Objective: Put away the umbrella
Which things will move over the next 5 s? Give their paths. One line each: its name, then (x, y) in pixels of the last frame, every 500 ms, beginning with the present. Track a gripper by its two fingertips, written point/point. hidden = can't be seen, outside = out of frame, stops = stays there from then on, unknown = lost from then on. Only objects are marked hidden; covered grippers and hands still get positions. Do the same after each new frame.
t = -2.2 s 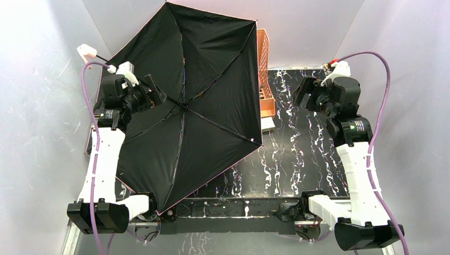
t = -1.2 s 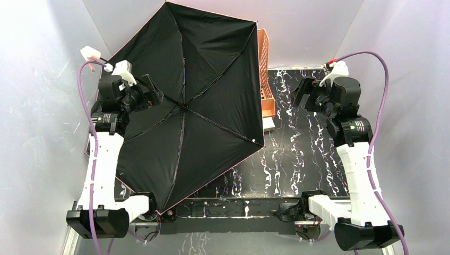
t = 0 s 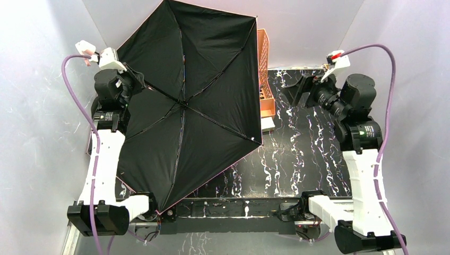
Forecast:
pink umbrella with black lining: (179, 104) (184, 95) (183, 107) (189, 110) (200, 111) (210, 105) (220, 98) (245, 92) (264, 92) (283, 92) (288, 91)
robot's left gripper: (139, 74)/(140, 73) (138, 63)/(139, 62) (142, 68)/(143, 68) (149, 75)/(150, 75) (159, 80)/(159, 80) (160, 80)/(161, 80) (161, 83)/(165, 83) (159, 95)/(172, 98) (155, 96)/(169, 94) (178, 92)/(192, 93) (199, 105)/(211, 113)
robot's right gripper: (282, 88)/(303, 84) (275, 41)/(294, 25) (191, 75)/(202, 52) (166, 109)/(174, 87) (170, 114)/(180, 95) (174, 104)/(180, 94) (177, 98)/(178, 96) (196, 67)/(198, 65) (242, 68)/(244, 65) (242, 87)/(242, 86) (242, 85)/(243, 83)

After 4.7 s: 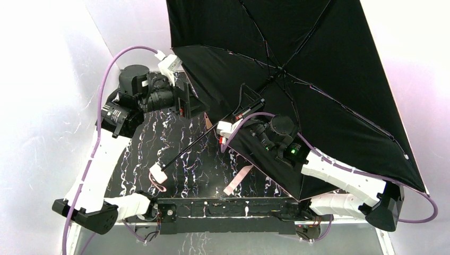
pink umbrella with black lining: (288, 92) (287, 91) (287, 90) (288, 89) (288, 89) (288, 88) (287, 87) (288, 87) (288, 86) (289, 85) (286, 80)
robot's left gripper: (195, 99)/(209, 107) (204, 117)/(212, 125) (206, 121)/(211, 127) (202, 112)/(211, 120) (208, 128)/(213, 133) (212, 132)/(212, 132) (208, 126)/(209, 127) (212, 126)/(212, 126) (213, 129)/(214, 130) (213, 134)/(214, 134) (213, 118)/(216, 123)
robot's right gripper: (242, 86)/(243, 84) (242, 84)/(242, 82) (240, 83)/(240, 82) (242, 87)/(242, 86) (243, 85)/(244, 84) (244, 86)/(244, 83) (249, 107)/(256, 91) (237, 109)/(256, 105) (236, 95)/(244, 103) (238, 89)/(239, 90) (238, 66)/(240, 67)

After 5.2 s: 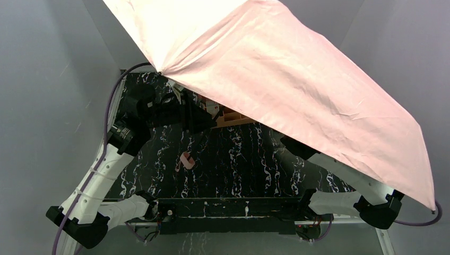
pink umbrella with black lining: (285, 77) (295, 47) (257, 40) (252, 39) (253, 39) (255, 41) (276, 54) (290, 60) (291, 43) (274, 35) (266, 39)
robot's left gripper: (213, 117)/(217, 122) (211, 109)/(218, 118) (217, 99)/(224, 106) (227, 100)/(233, 106) (240, 106)/(242, 107) (241, 107)/(241, 107) (239, 110)/(239, 110) (238, 113)/(239, 113) (232, 97)/(244, 103) (242, 84)/(257, 93) (252, 88)/(258, 91)
robot's right gripper: (239, 64)/(240, 65) (237, 38)/(238, 38) (225, 53)/(226, 54) (223, 54)/(224, 54) (225, 53)/(226, 54) (232, 56)/(235, 57) (238, 71)/(245, 73) (242, 73)/(242, 73) (252, 43)/(254, 43) (256, 50)/(258, 51) (255, 53)/(257, 54)

